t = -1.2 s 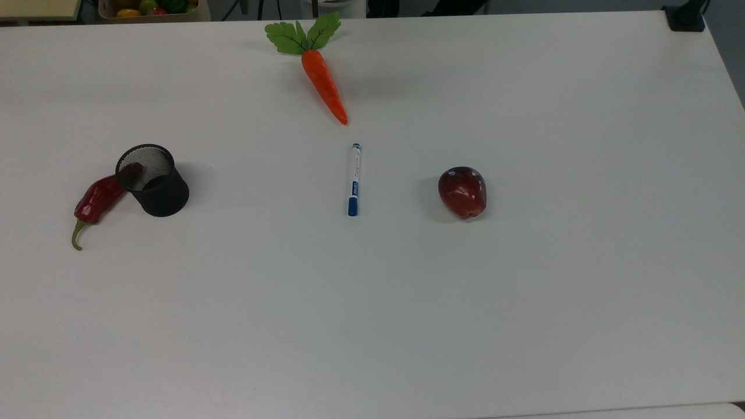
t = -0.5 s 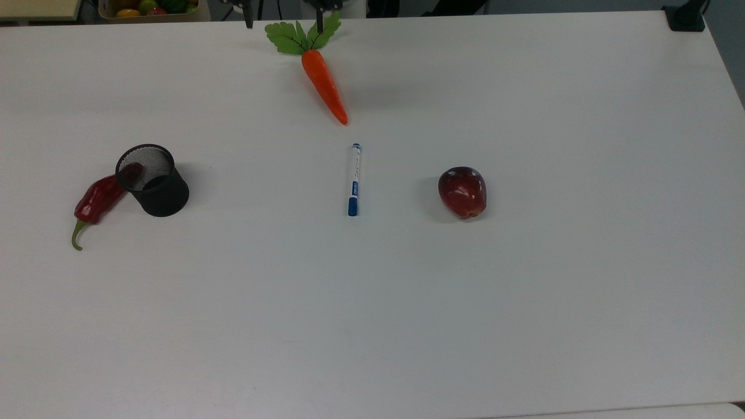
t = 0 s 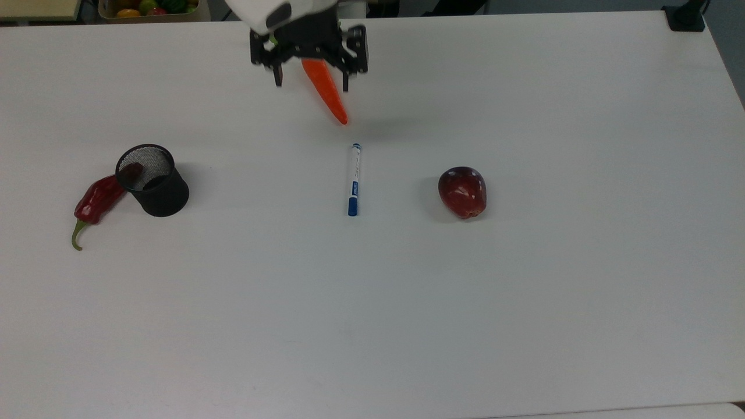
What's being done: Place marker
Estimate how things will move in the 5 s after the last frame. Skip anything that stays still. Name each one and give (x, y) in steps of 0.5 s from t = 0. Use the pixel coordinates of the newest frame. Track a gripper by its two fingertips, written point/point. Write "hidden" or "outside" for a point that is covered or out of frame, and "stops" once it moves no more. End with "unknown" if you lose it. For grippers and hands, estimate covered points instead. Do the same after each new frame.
blue and white marker: (355, 180) (355, 180) (355, 180) (355, 180) (348, 179) (348, 179) (348, 176) (346, 154) (301, 136) (210, 143) (125, 157)
gripper: (281, 80)/(341, 84) (304, 139)/(359, 141) (317, 172)/(367, 173) (328, 190)/(360, 191) (336, 192)/(356, 192) (344, 192)/(353, 193) (344, 192)/(353, 192) (342, 167)/(351, 168) (307, 145)/(318, 147) (190, 149)/(200, 153) (105, 163)/(115, 168)

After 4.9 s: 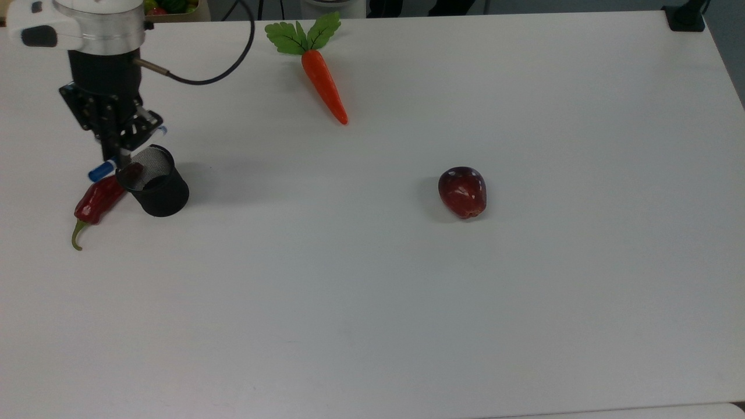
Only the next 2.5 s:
blue and white marker: (127, 154) (115, 173) (123, 180) (144, 182) stops
gripper: (114, 160)/(124, 165) (99, 181)/(109, 185) (108, 186)/(118, 191) (100, 180)/(130, 194) (140, 176)/(194, 194) (240, 105)/(303, 117)

